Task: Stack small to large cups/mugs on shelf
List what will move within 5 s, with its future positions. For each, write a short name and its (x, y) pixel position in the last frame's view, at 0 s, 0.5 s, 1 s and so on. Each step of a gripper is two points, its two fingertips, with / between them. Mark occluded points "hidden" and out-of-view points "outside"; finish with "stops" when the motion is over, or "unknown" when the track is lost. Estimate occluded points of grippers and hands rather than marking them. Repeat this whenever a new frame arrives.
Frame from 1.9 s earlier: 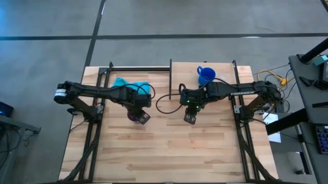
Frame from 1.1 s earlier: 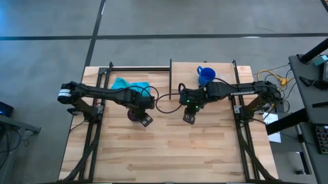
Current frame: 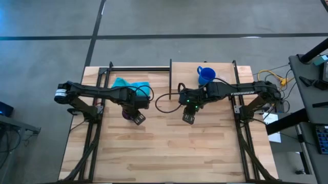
purple cup: (129, 113) (128, 113) (128, 112) (128, 112) (129, 112) (131, 111) (155, 99) (166, 83) (174, 76) (178, 77) (178, 84)
robot's left gripper: (134, 114)/(136, 117) (134, 115)/(136, 117) (135, 115)/(137, 117) (134, 115)/(136, 117) (134, 115)/(136, 118) (136, 117)/(137, 117) (151, 102)/(151, 102) (162, 86)/(162, 86) (169, 81)/(169, 81) (172, 79)/(172, 79) (174, 81)/(174, 81)
robot's right gripper: (184, 114)/(184, 111) (183, 114)/(184, 111) (182, 113)/(183, 111) (181, 113)/(182, 111) (181, 113)/(181, 111) (181, 113)/(181, 111) (190, 111)/(190, 109) (191, 110)/(191, 108) (193, 110)/(193, 107) (195, 106)/(196, 103) (192, 92)/(193, 89)

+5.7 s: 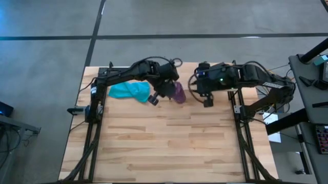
purple cup: (178, 93) (177, 98) (177, 103) (171, 107) (175, 109) (175, 111) (175, 114) (175, 116) (176, 117) (179, 118) (180, 117)
robot's left gripper: (170, 96)/(170, 96) (169, 104)/(169, 104) (168, 105)/(168, 105) (165, 110)/(165, 110) (169, 112)/(169, 112) (170, 115)/(170, 115) (169, 119)/(169, 119) (170, 120)/(170, 120) (171, 120)/(171, 120) (175, 119)/(174, 121) (176, 120)/(175, 122)
robot's right gripper: (190, 90)/(190, 85) (188, 102)/(187, 98) (184, 105)/(183, 101) (185, 109)/(183, 105) (196, 113)/(195, 109) stops

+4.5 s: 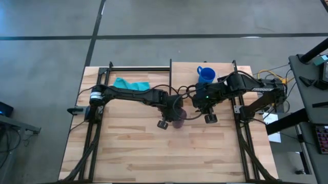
purple cup: (179, 118) (180, 117) (180, 117) (179, 117) (179, 117) (179, 117) (179, 117) (180, 118) (181, 114) (180, 94) (185, 81)
robot's left gripper: (175, 119)/(174, 121) (176, 120)/(175, 122) (169, 121)/(168, 124) (156, 98)/(156, 101) (155, 97)/(154, 100) (159, 100)/(159, 103) (160, 99)/(160, 102) (160, 99)/(159, 101) stops
robot's right gripper: (196, 111)/(195, 108) (196, 111)/(195, 108) (197, 114)/(197, 111) (186, 120)/(185, 116) (185, 122)/(184, 118) (184, 123)/(183, 120) (184, 124)/(183, 121) (184, 124)/(183, 121) (183, 122)/(183, 121) (181, 103)/(181, 103) (186, 77)/(186, 77)

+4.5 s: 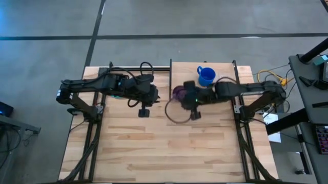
purple cup: (180, 94) (185, 81) (186, 72) (184, 73) (183, 74) stops
robot's left gripper: (160, 98)/(159, 101) (160, 96)/(159, 99) (160, 95)/(159, 97) (158, 95)/(157, 98) (158, 94)/(157, 97) (153, 93)/(153, 95) (152, 92)/(152, 95) (152, 92)/(151, 95) (146, 85)/(146, 88) (135, 77)/(135, 80) (124, 77)/(125, 80)
robot's right gripper: (181, 103)/(181, 103) (186, 77)/(186, 77) (186, 77)/(186, 77) (184, 78)/(184, 78) (182, 79)/(182, 79) (180, 79)/(180, 79) (181, 81)/(181, 79) (181, 80)/(182, 77) (189, 74)/(190, 72) (198, 72)/(199, 69) (198, 83)/(199, 81)

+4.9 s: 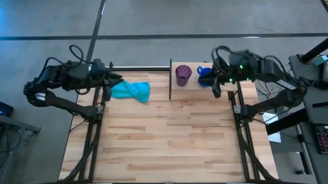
robot's left gripper: (123, 77)/(124, 79) (126, 82)/(127, 84) (120, 85)/(120, 86) (116, 88)/(116, 89) (118, 89)/(118, 91) (120, 91)/(120, 92) (126, 94)/(126, 95) (127, 95)/(128, 96) (130, 102)/(130, 104) (131, 110)/(130, 112) (131, 110)/(131, 112)
robot's right gripper: (198, 80)/(199, 78) (203, 91)/(203, 89) (209, 97)/(209, 95) (212, 101)/(211, 99) (211, 104)/(210, 102) (210, 106)/(209, 104) (209, 106)/(209, 104) (207, 108)/(207, 106) stops

